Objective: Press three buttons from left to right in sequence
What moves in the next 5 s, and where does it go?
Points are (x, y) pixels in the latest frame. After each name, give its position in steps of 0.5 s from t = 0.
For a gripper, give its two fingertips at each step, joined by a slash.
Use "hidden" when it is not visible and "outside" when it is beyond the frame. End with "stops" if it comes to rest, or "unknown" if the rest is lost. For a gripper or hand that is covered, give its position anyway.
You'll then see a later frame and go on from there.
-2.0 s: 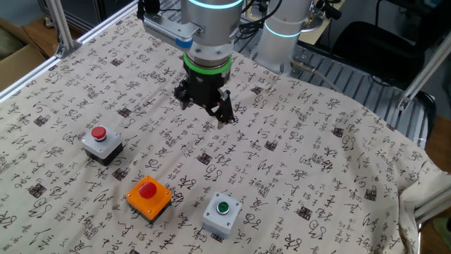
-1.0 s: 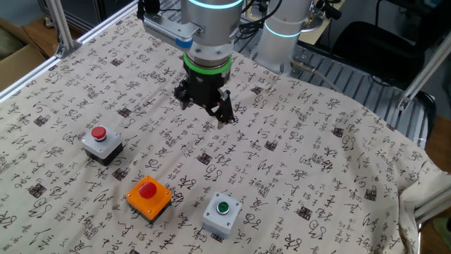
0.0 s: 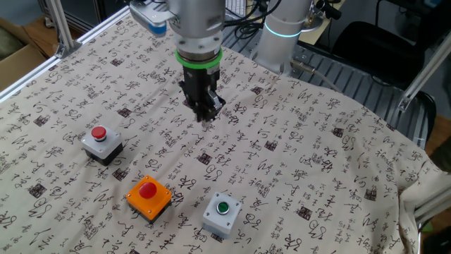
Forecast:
gripper: (206, 126)/(206, 126) (203, 126)/(203, 126) (196, 130)/(196, 130) (189, 135)/(189, 135) (183, 138)/(183, 138) (176, 141)/(176, 141) (168, 145)/(168, 145) stops

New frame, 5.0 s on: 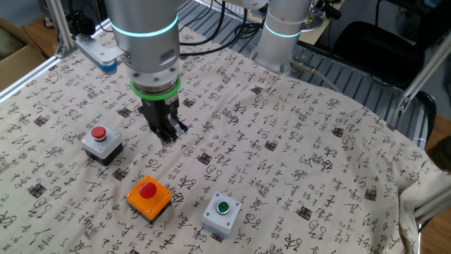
gripper: (167, 145)/(167, 145) (167, 145)/(167, 145) (167, 145)/(167, 145) (167, 145)/(167, 145) (167, 145)/(167, 145) (167, 145)/(167, 145) (165, 143)/(165, 143) (158, 141)/(158, 141) (147, 139)/(147, 139) (137, 136)/(137, 136) (130, 134)/(130, 134)

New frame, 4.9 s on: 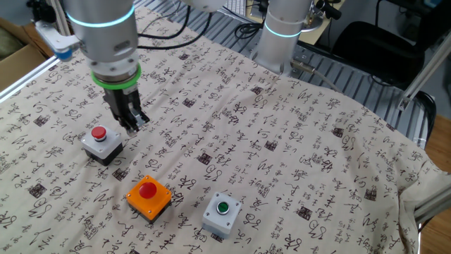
gripper: (132, 135)/(132, 135) (130, 135)/(130, 135) (130, 134)/(130, 134) (131, 133)/(131, 133) (130, 134)/(130, 134) (130, 135)/(130, 135) (130, 134)/(130, 134) (130, 134)/(130, 134) (130, 134)/(130, 134) (128, 135)/(128, 135) (120, 131)/(120, 131)

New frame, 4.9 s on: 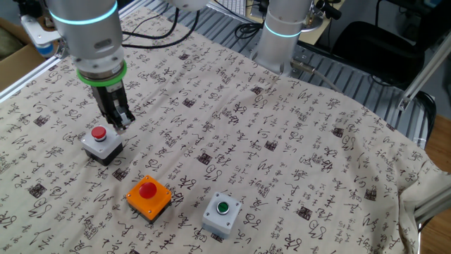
gripper: (123, 133)/(123, 133) (111, 129)/(111, 129) (103, 125)/(103, 125) (97, 127)/(97, 127) (97, 129)/(97, 129) stops

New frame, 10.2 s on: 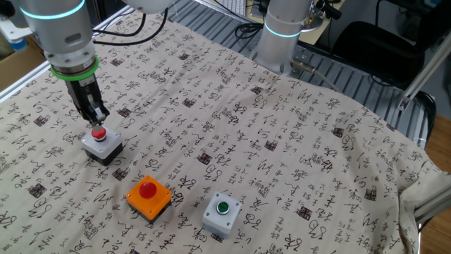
gripper: (97, 130)/(97, 130) (98, 132)/(98, 132) (98, 132)/(98, 132) (97, 132)/(97, 132) (98, 134)/(98, 134) (95, 134)/(95, 134) (97, 132)/(97, 132) (96, 126)/(96, 126) (98, 127)/(98, 127) (103, 130)/(103, 130) (106, 132)/(106, 132)

